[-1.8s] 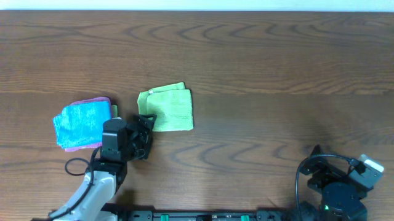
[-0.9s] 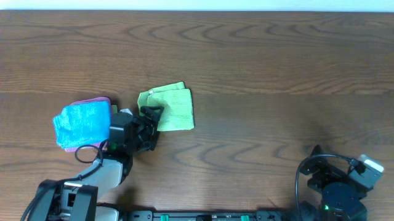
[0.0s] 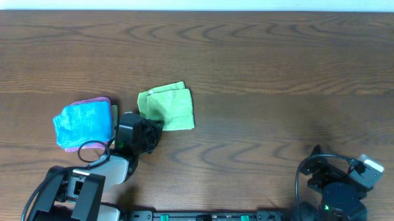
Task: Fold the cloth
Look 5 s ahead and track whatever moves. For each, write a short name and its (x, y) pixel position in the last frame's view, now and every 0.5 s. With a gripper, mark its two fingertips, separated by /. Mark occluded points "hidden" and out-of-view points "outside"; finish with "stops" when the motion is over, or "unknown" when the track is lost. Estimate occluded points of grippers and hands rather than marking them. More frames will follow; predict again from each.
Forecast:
folded green cloth: (167, 107) (168, 109) (161, 112) (156, 116) (159, 123) (148, 118) (125, 108) (106, 93) (97, 94) (92, 103) (86, 108)
robot's left gripper: (160, 126)/(161, 123) (163, 126)/(164, 125) (164, 121)/(164, 120) (152, 120)/(152, 120) (154, 126)/(155, 126) (146, 117)/(147, 117) (118, 103)/(118, 102) (101, 93)/(101, 92) (96, 89)/(96, 88) (87, 102)/(87, 102) (82, 109)/(82, 108)

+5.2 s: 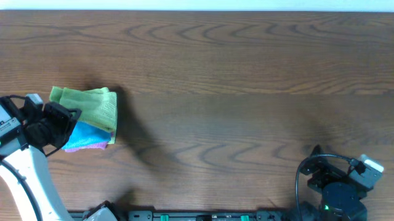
folded green cloth: (85, 110) (81, 113) (77, 115) (77, 115) stops
robot's left gripper: (79, 112)/(79, 112) (74, 121)/(74, 120) (66, 126)/(67, 126) (63, 130)/(65, 126) (60, 137)/(67, 123) (57, 146)/(70, 118) (58, 143)/(71, 115) (71, 136)/(86, 113) (72, 141)/(89, 119) (62, 132)/(93, 120) (78, 129)/(114, 129)

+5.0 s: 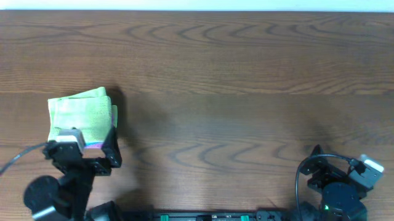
robot's left gripper: (78, 129)/(114, 129) (94, 141)/(127, 142) (100, 148)/(131, 148) (107, 152)/(137, 153) (104, 153)/(134, 154) stops
robot's right gripper: (317, 146)/(350, 164) (317, 146)/(350, 164) (317, 146)/(350, 164) (317, 146)/(350, 164) (317, 146)/(350, 164) (317, 146)/(350, 164) (302, 144)/(336, 158) (282, 150)/(316, 152) (274, 152)/(306, 151) stops

